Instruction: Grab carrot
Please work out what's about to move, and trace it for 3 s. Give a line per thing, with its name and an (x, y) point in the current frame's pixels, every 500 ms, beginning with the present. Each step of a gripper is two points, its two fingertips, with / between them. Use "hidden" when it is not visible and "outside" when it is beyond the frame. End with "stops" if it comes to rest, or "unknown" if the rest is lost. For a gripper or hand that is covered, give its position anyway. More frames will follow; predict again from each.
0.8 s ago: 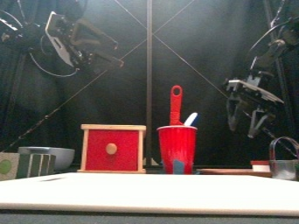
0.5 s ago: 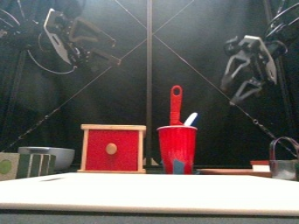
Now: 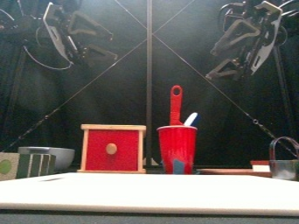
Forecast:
left gripper: (112, 38)/(116, 58) (111, 40)/(116, 60) (110, 42)/(115, 61) (110, 43)/(115, 62) (109, 45)/(114, 63) (107, 46)/(113, 64) (106, 46)/(113, 65)
right gripper: (212, 53)/(207, 77) (215, 59)/(212, 82) (217, 63)/(215, 86) outside outside outside outside

